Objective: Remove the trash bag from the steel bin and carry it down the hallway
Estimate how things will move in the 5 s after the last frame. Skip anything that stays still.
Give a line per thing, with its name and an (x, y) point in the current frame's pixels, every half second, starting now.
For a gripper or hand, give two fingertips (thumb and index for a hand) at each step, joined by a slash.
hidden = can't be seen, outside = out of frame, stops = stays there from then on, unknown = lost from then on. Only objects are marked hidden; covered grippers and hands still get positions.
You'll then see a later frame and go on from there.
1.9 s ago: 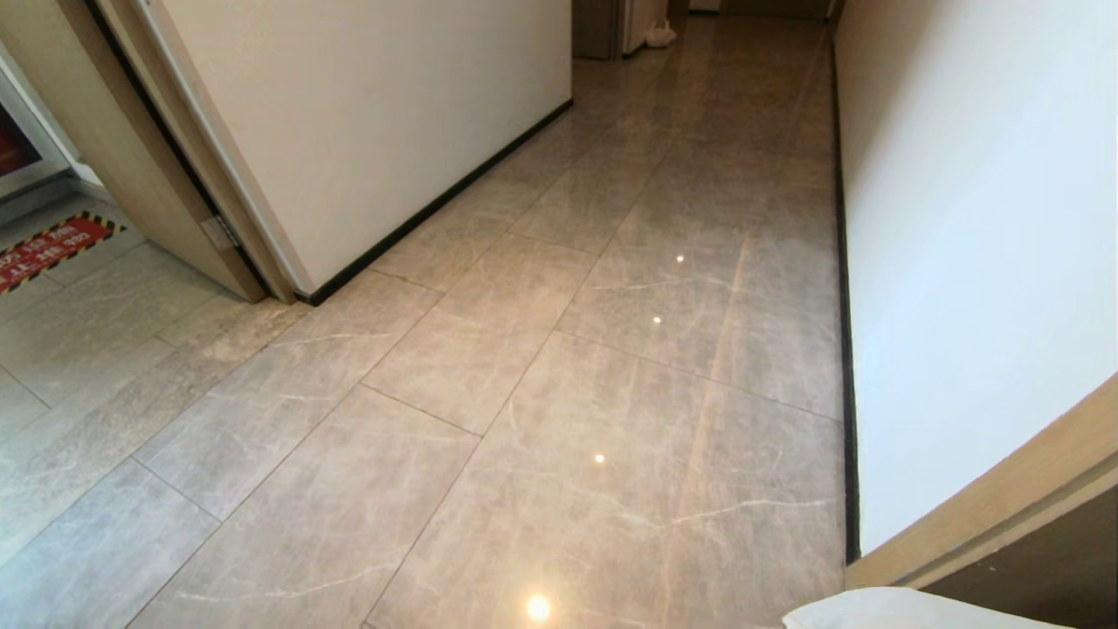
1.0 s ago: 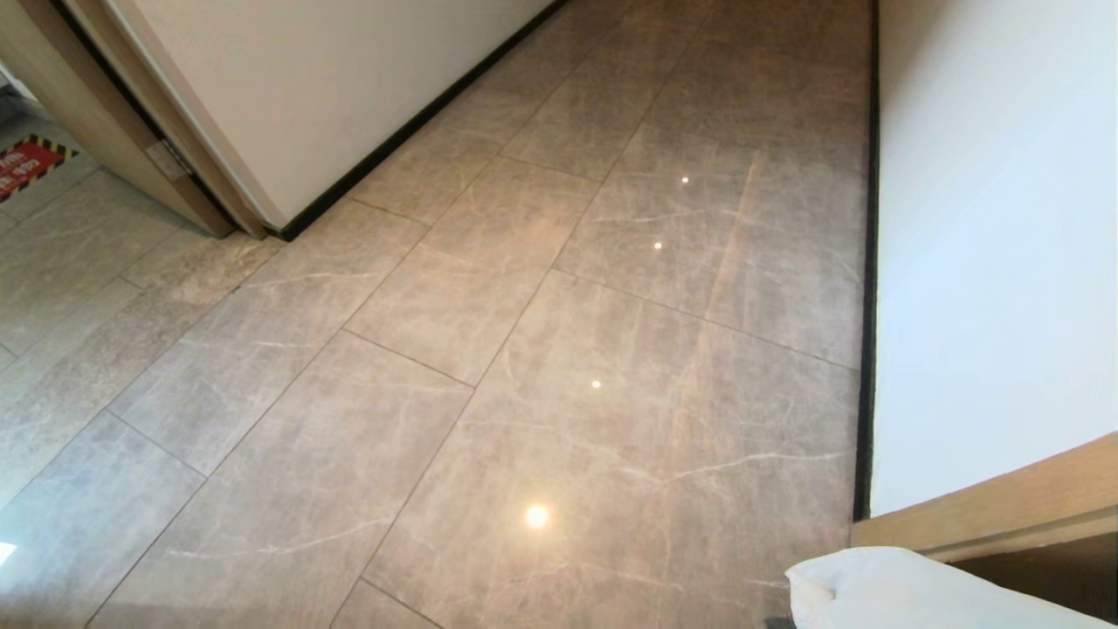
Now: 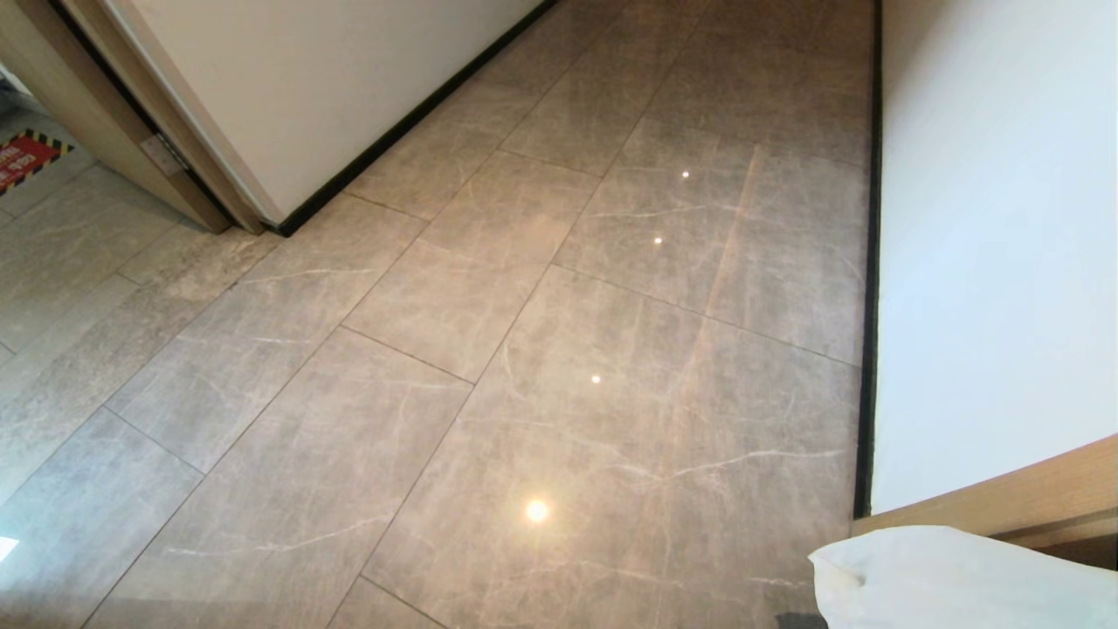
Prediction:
white plastic bag with green print: (952, 592) (931, 558) (871, 519) (792, 507) (762, 487) (762, 487) (762, 487) (762, 487) (762, 487) (762, 487) (758, 499)
robot's right gripper: outside outside (962, 449)/(964, 449) (867, 431)/(889, 428) (850, 440)/(901, 432) (968, 493)/(980, 489) outside outside outside stops

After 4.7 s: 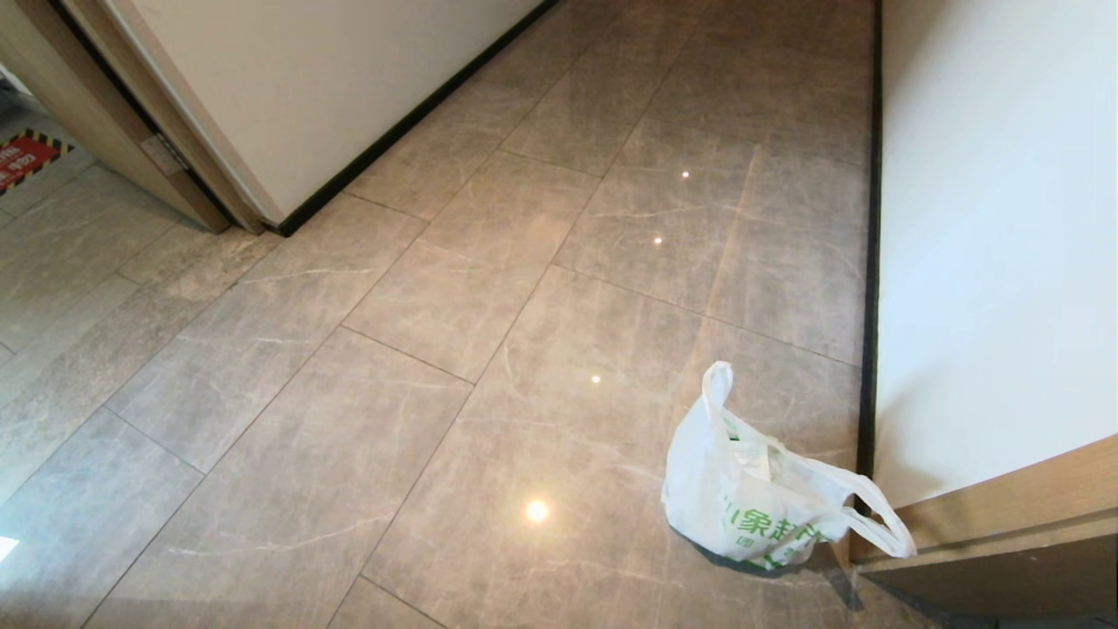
white plastic bag with green print: (762, 487) (755, 505) (749, 523) (744, 546) (741, 562) (740, 568) (739, 570) (739, 571) (739, 571) (736, 571) (774, 580)

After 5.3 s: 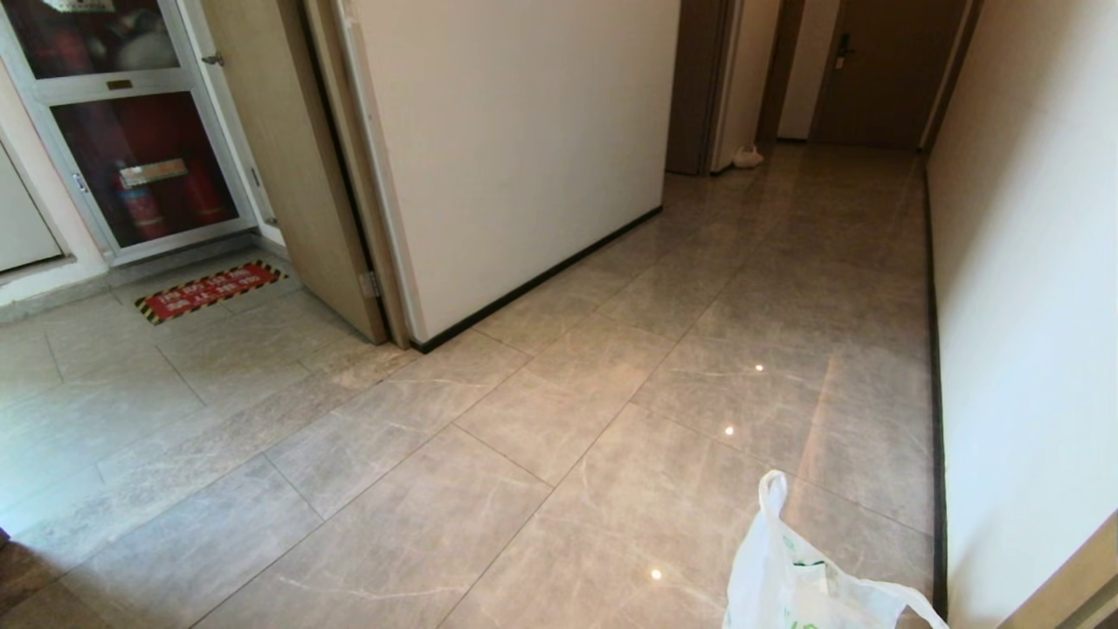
white plastic bag with green print: (807, 589) (814, 590) (898, 605) (991, 615) (955, 608) (836, 592) (751, 571) (732, 568) stops
human hand on the left: outside outside outside outside (202, 139)/(194, 146) (24, 204)/(16, 213) outside outside outside outside outside
human hand on the right: outside outside outside outside (236, 117)/(245, 121) outside (157, 92)/(169, 98) (167, 164)/(179, 170) (263, 166)/(279, 171) (193, 140)/(212, 146) (124, 114)/(145, 121)

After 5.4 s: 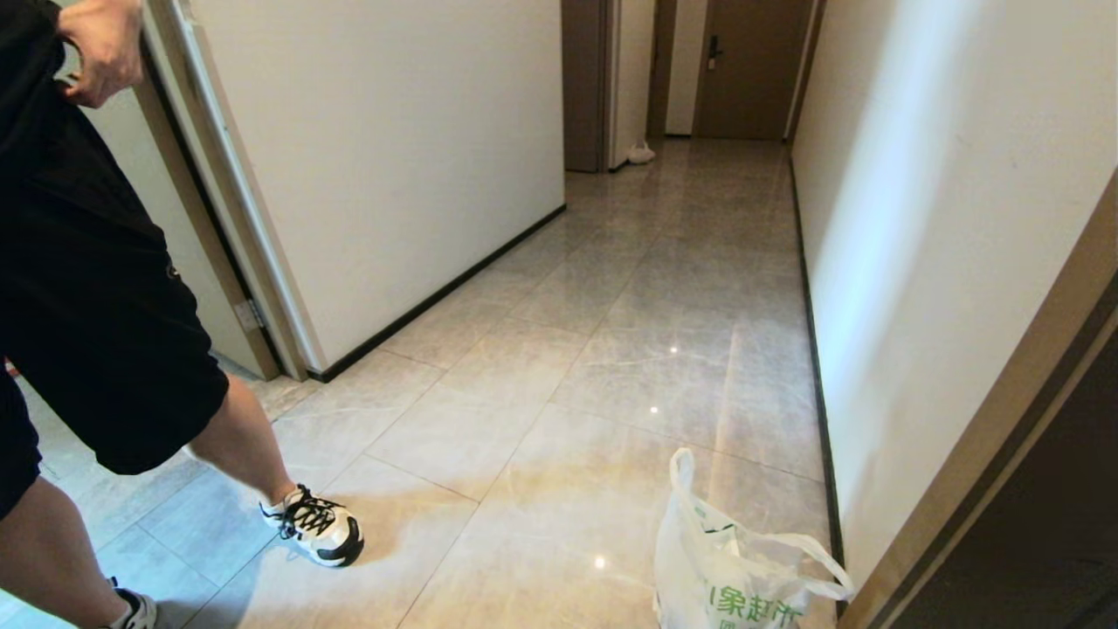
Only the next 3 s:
human hand on the right: (68, 93)/(91, 101) (13, 100)/(25, 104) (3, 136)/(16, 138) outside outside outside outside

